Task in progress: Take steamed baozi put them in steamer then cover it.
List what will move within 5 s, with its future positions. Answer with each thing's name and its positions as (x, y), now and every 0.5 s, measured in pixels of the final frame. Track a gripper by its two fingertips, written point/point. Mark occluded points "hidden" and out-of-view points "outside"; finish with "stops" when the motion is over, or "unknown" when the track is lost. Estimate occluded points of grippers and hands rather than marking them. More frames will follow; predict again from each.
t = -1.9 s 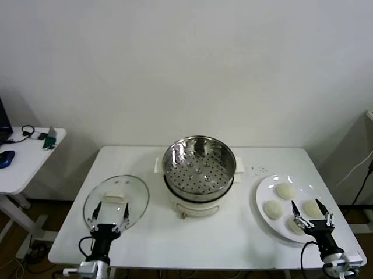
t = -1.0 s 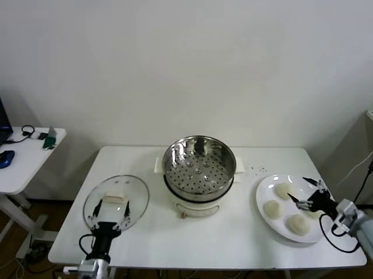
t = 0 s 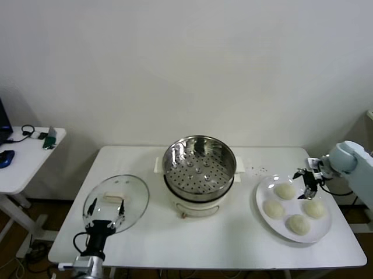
white baozi: (286, 191) (286, 191) (286, 191) (271, 175) (254, 156) (236, 137) (221, 141) (206, 151) (198, 157) stops
robot's right gripper: (293, 179)/(297, 199) (287, 180)/(292, 198) (284, 183)/(289, 199) (284, 181)/(289, 196) (268, 149)/(277, 163) (232, 128)/(247, 139) (197, 142)/(215, 147) (190, 153)/(207, 156) (189, 155)/(209, 157) (201, 141)/(221, 148) (250, 144)/(262, 163)

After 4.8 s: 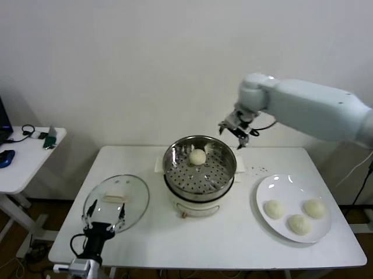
white baozi: (273, 209) (273, 209) (273, 209) (274, 204) (275, 198) (271, 184) (243, 146) (202, 148) (185, 162) (183, 171) (182, 173)
robot's left gripper: (97, 200)/(123, 203) (97, 201)/(123, 204) (94, 204)/(121, 207) (94, 205)/(121, 208) (94, 206)/(121, 209) (95, 206)/(123, 208) (100, 207)/(127, 210) stops
robot's right gripper: (226, 136)/(242, 152) (272, 168)/(281, 188) (278, 195)/(284, 216) (272, 201)/(278, 220) (272, 202)/(277, 219) (272, 176)/(275, 192) (243, 136)/(245, 153) (196, 140)/(198, 157) (186, 158)/(188, 174) (182, 164)/(185, 182) (191, 158)/(195, 177)

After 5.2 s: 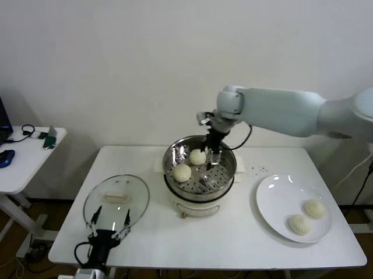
white baozi: (299, 224) (299, 224) (299, 224) (299, 224) (299, 224) (295, 212) (284, 196) (256, 189) (228, 183) (205, 180) (204, 182)
robot's left gripper: (101, 206)/(128, 209) (99, 204)/(126, 207) (98, 206)/(125, 208) (98, 207)/(125, 210) (98, 208)/(125, 210) (99, 208)/(126, 211) (99, 208)/(127, 211) (98, 210)/(125, 213) (95, 212)/(123, 214) (94, 215)/(121, 216) (93, 216)/(120, 217)
robot's right gripper: (205, 152)/(210, 170) (255, 161)/(263, 181) (288, 195)/(297, 217) (297, 210)/(306, 232) (295, 214)/(304, 235) (294, 214)/(302, 232) (280, 180)/(293, 196) (242, 157)/(262, 166) (208, 169)/(228, 171) (196, 181)/(216, 181) (194, 183)/(217, 183)

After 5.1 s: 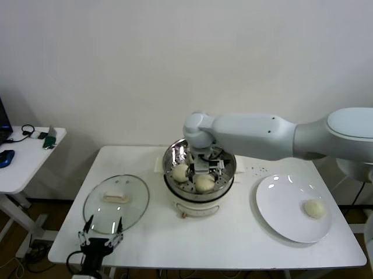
white baozi: (314, 209) (314, 209) (314, 209) (314, 209) (314, 209) (313, 208) (309, 201) (288, 178) (249, 143) (222, 146) (215, 160)
robot's left gripper: (93, 215)/(120, 217) (94, 212)/(122, 214) (97, 206)/(124, 208) (96, 204)/(124, 207) (96, 205)/(123, 207) (97, 205)/(124, 208) (96, 205)/(123, 206) (99, 203)/(127, 205) (103, 203)/(130, 205) (103, 203)/(129, 205) (100, 203)/(127, 206)
robot's right gripper: (194, 182)/(217, 182) (207, 158)/(230, 164) (256, 150)/(270, 168) (293, 180)/(302, 201) (311, 196)/(319, 217) (313, 200)/(320, 219) (310, 198)/(315, 215) (293, 168)/(296, 184) (251, 130)/(253, 146) (220, 138)/(222, 154) (216, 156)/(220, 172)

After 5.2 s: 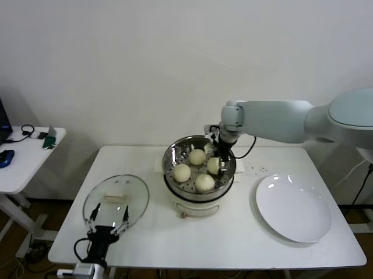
robot's left gripper: (100, 203)/(127, 206) (99, 203)/(126, 205) (97, 198)/(124, 201) (98, 191)/(125, 195) (95, 187)/(123, 195) (107, 188)/(123, 202) (117, 188)/(122, 203) (116, 184)/(117, 199) (115, 178)/(116, 192) (116, 180)/(117, 189) (117, 183)/(117, 184)
robot's right gripper: (217, 159)/(220, 175) (218, 156)/(222, 174) (225, 141)/(227, 160) (228, 130)/(220, 150) (251, 125)/(234, 138) (295, 146)/(274, 149) (311, 175)/(289, 176) (316, 185)/(293, 184) (316, 189)/(293, 188) (314, 192)/(291, 192) (313, 192)/(291, 192)

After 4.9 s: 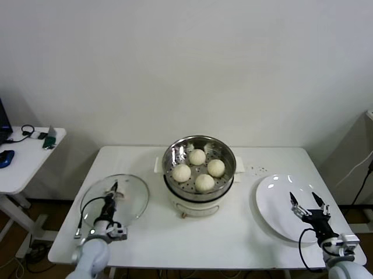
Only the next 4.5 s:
glass lid with cream handle: (114, 203) (108, 197) (94, 186) (126, 176) (159, 165) (191, 155) (196, 160) (200, 164) stops
robot's left gripper: (117, 183)/(118, 185) (110, 178)/(111, 179) (94, 164)/(95, 165) (107, 147)/(108, 149) (153, 134)/(154, 136) (190, 133)/(190, 134) (201, 138)/(201, 139) (201, 141)/(201, 143) (202, 144)/(202, 145) (201, 140)/(200, 148)
robot's right gripper: (313, 192)/(291, 192) (315, 191)/(292, 191) (310, 188)/(288, 189) (302, 183)/(280, 185) (303, 183)/(281, 184) (308, 185)/(286, 186) (311, 187)/(288, 188) stops

